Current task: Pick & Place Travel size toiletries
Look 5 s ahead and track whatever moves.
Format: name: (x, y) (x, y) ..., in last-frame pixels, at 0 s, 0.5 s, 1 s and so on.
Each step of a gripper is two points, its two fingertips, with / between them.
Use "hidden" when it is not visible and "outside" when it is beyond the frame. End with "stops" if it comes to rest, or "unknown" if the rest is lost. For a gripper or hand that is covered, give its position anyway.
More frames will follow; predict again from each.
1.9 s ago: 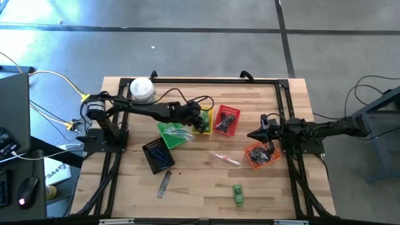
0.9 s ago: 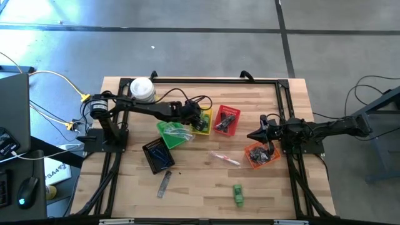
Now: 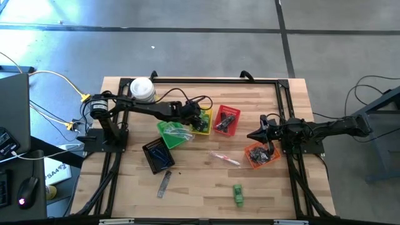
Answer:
robot's left gripper: (196, 117)/(201, 121) (198, 120)/(203, 124) (199, 123)/(204, 127) (201, 124)/(206, 129) (204, 120)/(204, 127) (198, 120)/(198, 128) (171, 115)/(171, 118) (160, 116)/(160, 116) (156, 131)/(156, 131) stops

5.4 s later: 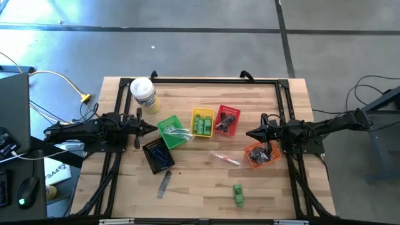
toothbrush in clear wrapper: (225, 159) (225, 159) (225, 159) (225, 159) (225, 159) (225, 159) (225, 159) (225, 158) (225, 155) (227, 151) (238, 147)
robot's right gripper: (246, 134)/(246, 134) (246, 133)/(246, 133) (243, 134)/(243, 134) (230, 141)/(230, 141) (224, 153)/(224, 153) (222, 159)/(222, 155) (222, 163)/(223, 154) (222, 161)/(223, 154) (223, 158)/(223, 156) (219, 153)/(219, 153) (230, 148)/(230, 148)

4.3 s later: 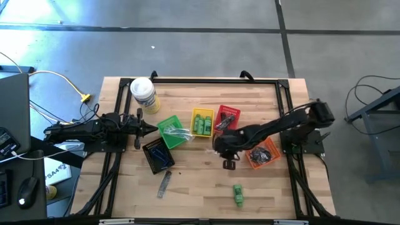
toothbrush in clear wrapper: (223, 153) (233, 148) (244, 144) (251, 144) (258, 144) (258, 144) (258, 144) (248, 141) (239, 138) (222, 135) (197, 131)
robot's right gripper: (220, 156)/(220, 155) (225, 150)/(225, 150) (240, 143)/(240, 143) (251, 142)/(251, 142) (253, 143)/(253, 143) (254, 143)/(254, 143) (253, 143)/(253, 143) (251, 142)/(251, 142) (247, 135)/(247, 135) (223, 134)/(223, 134) (199, 129)/(199, 129)

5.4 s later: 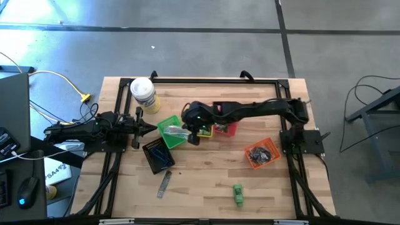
robot's right gripper: (184, 127)/(184, 127) (175, 125)/(175, 125) (175, 122)/(175, 122) (175, 125)/(175, 125) (174, 125)/(174, 125) (173, 128)/(174, 123) (171, 131)/(172, 124) (170, 129)/(169, 122) (180, 127)/(180, 126) (215, 107)/(215, 107) (249, 111)/(249, 111)

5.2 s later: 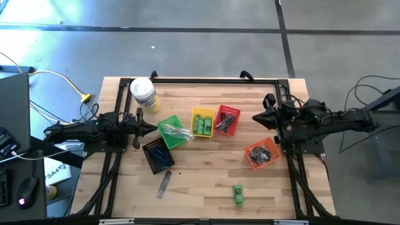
robot's left gripper: (158, 128)/(158, 128) (158, 128)/(158, 128) (158, 128)/(158, 128) (158, 127)/(158, 127) (158, 127)/(158, 127) (158, 127)/(158, 127) (157, 122)/(157, 122) (162, 118)/(162, 118) (170, 153)/(170, 153) (168, 180)/(168, 180) (170, 192)/(170, 192)
robot's right gripper: (253, 116)/(253, 116) (262, 122)/(262, 122) (256, 130)/(256, 130) (254, 134)/(254, 134) (253, 135)/(253, 135) (253, 135)/(253, 135) (253, 135)/(253, 135) (253, 136)/(253, 136) (254, 140)/(254, 140) (255, 139)/(255, 139) (254, 135)/(254, 135)

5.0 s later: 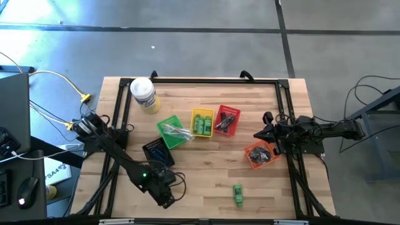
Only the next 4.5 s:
robot's left gripper: (170, 192)/(170, 192) (165, 190)/(167, 193) (160, 185)/(167, 192) (161, 184)/(168, 192) (160, 184)/(167, 192) (161, 186)/(164, 190) (170, 193)/(172, 197) (172, 193)/(173, 196) (175, 190)/(176, 200) (172, 186)/(174, 201)

